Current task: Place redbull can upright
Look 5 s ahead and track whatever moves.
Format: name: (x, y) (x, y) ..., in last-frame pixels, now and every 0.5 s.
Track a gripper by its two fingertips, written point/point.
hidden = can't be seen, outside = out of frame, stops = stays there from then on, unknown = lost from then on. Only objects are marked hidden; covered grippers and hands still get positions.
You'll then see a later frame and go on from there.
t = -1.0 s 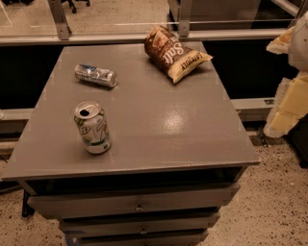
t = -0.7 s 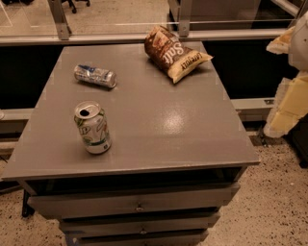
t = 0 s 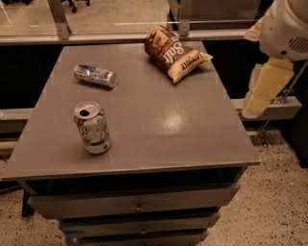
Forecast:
robot gripper with yellow fingers: (248, 115)/(245, 37) (209, 101)/(206, 34) (171, 96)/(173, 35) (145, 93)/(151, 36) (135, 88)/(142, 33) (116, 81)/(126, 30) (89, 73)/(102, 27) (76, 78)/(90, 34) (72, 84)/(87, 42) (80, 86)/(91, 54) (87, 84)/(93, 68)

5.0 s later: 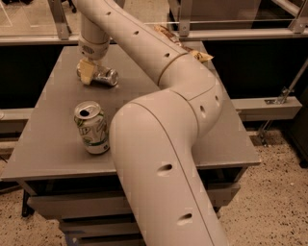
silver and blue Red Bull can: (97, 74) (101, 67) (104, 60) (108, 64) (114, 65) (140, 67) (175, 80) (189, 85) (190, 86) stops
robot gripper with yellow fingers: (87, 84)/(93, 68) (89, 74)/(95, 60) (90, 64)/(97, 53) (94, 66)/(101, 53) (99, 65)/(106, 51) (128, 64)/(133, 53) (163, 74)/(169, 65) (178, 78)/(185, 69) (180, 80)/(187, 70) (180, 86)/(198, 72) (180, 92)/(209, 74)

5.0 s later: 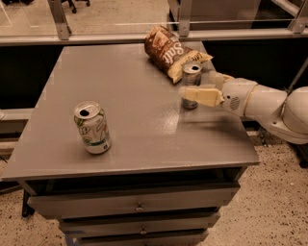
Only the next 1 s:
robot gripper with yellow fingers: (180, 92)/(209, 74) (186, 107)/(223, 76) (198, 116)/(237, 77)

